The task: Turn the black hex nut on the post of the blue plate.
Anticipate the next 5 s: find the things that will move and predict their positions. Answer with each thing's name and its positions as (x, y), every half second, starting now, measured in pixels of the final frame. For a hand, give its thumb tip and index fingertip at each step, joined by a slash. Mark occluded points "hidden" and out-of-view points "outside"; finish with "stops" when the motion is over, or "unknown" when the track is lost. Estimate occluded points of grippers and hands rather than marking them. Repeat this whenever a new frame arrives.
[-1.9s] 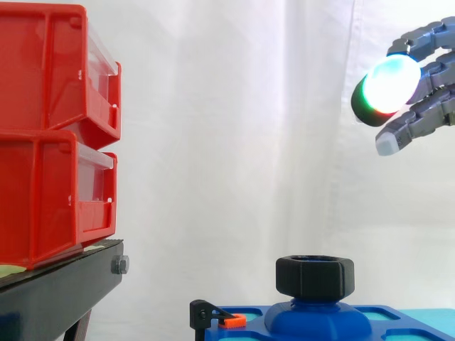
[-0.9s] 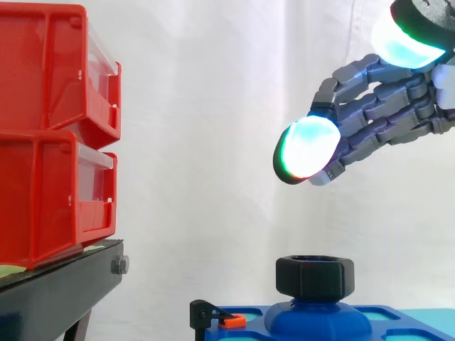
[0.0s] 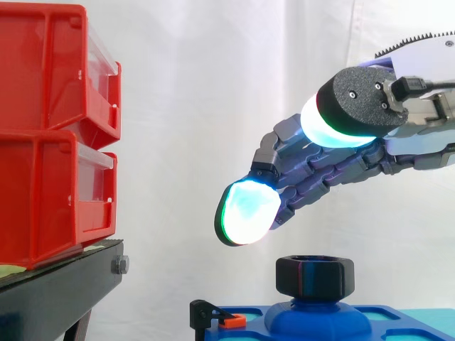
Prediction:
five-fingered robot hand: (317, 130)/(240, 239) (325, 153)/(250, 254) (337, 175)/(266, 274) (339, 177)/(267, 272) (340, 187)/(264, 268) (338, 187)/(266, 261) (323, 151)/(259, 231) (294, 146)/(231, 230) (299, 158)/(232, 251) (313, 170)/(253, 270) (320, 175)/(273, 276)

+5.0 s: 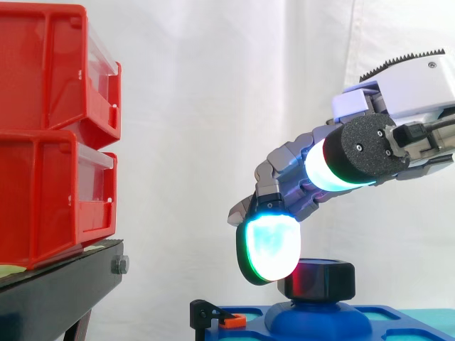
five-fingered robot hand: (320, 175)/(273, 276) (324, 180)/(274, 274) (330, 184)/(271, 267) (337, 189)/(284, 267) (324, 162)/(277, 240) (307, 148)/(262, 234) (301, 153)/(259, 243) (308, 173)/(266, 258) (302, 179)/(260, 259) (284, 178)/(242, 257) (292, 202)/(249, 278)

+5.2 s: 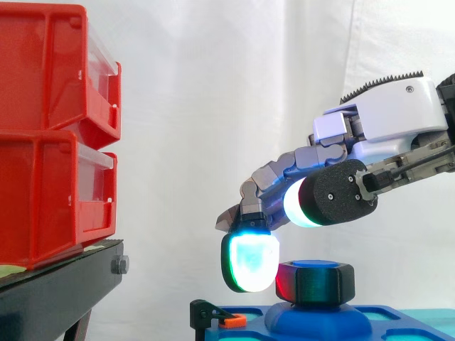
five-fingered robot hand: (296, 212)/(253, 287) (299, 209)/(255, 281) (298, 202)/(253, 270) (297, 197)/(249, 266) (299, 200)/(250, 274) (312, 217)/(267, 292) (317, 221)/(270, 294) (320, 220)/(268, 292) (318, 217)/(261, 283) (326, 217)/(272, 283) (326, 212)/(280, 277)

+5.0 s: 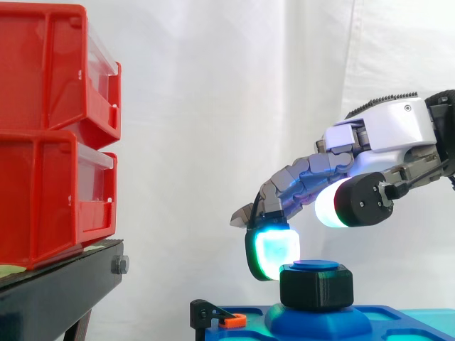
five-fingered robot hand: (326, 212)/(280, 277) (303, 199)/(259, 264) (303, 210)/(259, 276) (303, 221)/(258, 288) (305, 229)/(259, 296) (313, 229)/(264, 291) (318, 224)/(273, 286) (309, 212)/(262, 274) (298, 215)/(257, 281) (305, 222)/(262, 285) (317, 229)/(269, 288)

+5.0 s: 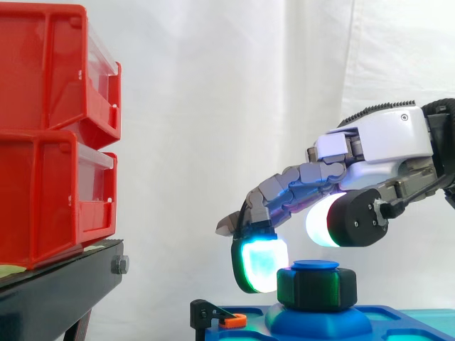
five-fingered robot hand: (317, 229)/(269, 288) (317, 209)/(270, 268) (290, 170)/(248, 239) (295, 200)/(252, 270) (311, 226)/(264, 282) (317, 228)/(268, 278) (321, 231)/(262, 275) (323, 238)/(246, 273) (326, 244)/(231, 270) (337, 257)/(242, 284) (341, 258)/(252, 290)

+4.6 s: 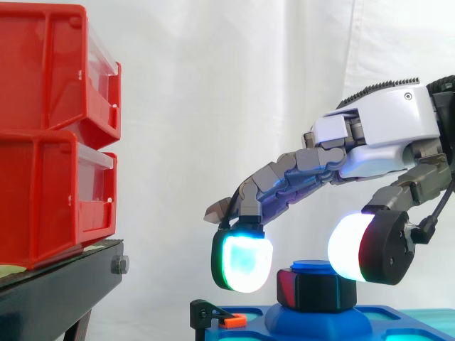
five-fingered robot hand: (340, 260)/(245, 288) (341, 257)/(254, 290) (343, 254)/(261, 292) (346, 251)/(264, 288) (344, 251)/(256, 283) (343, 256)/(242, 281) (347, 285)/(243, 297) (350, 307)/(246, 310) (351, 303)/(254, 308) (349, 302)/(255, 305) (347, 308)/(256, 305)

